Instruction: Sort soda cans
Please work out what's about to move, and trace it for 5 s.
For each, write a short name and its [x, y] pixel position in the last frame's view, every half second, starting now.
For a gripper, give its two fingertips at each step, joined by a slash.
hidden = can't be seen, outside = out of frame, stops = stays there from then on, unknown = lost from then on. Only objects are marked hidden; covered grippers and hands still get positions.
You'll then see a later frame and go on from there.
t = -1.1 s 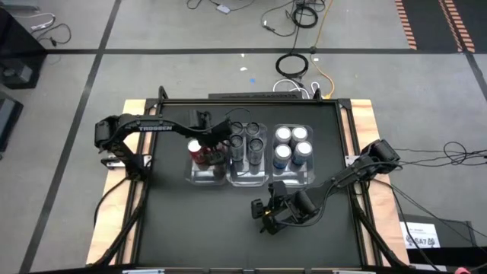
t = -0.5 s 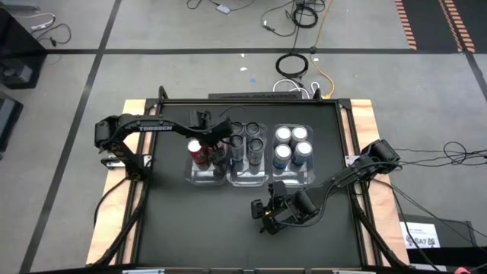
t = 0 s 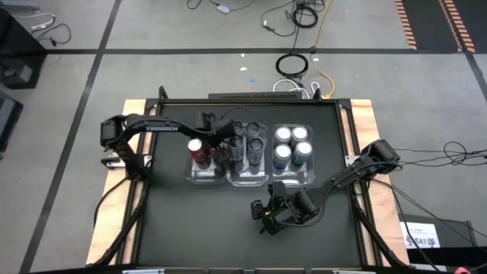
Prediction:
robot's left gripper: [214, 140]/[221, 153] [213, 140]/[222, 155] [205, 133]/[217, 147] [190, 141]/[203, 154] [185, 177]/[190, 197] [199, 185]/[193, 206] [192, 159]/[187, 178] [192, 150]/[191, 168] [192, 150]/[191, 169] [193, 151]/[190, 171] [194, 155]/[190, 172]
robot's right gripper: [252, 205]/[269, 202] [252, 205]/[269, 202] [252, 207]/[268, 202] [258, 221]/[273, 210] [296, 243]/[299, 222] [288, 237]/[286, 215] [275, 209]/[276, 188] [276, 188]/[280, 169] [282, 181]/[285, 162] [287, 178]/[289, 158] [305, 179]/[302, 157]

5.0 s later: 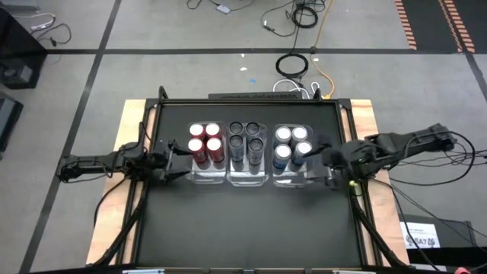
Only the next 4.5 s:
robot's right gripper: [305, 179]/[302, 157] [304, 181]/[301, 161] [306, 168]/[305, 149] stops

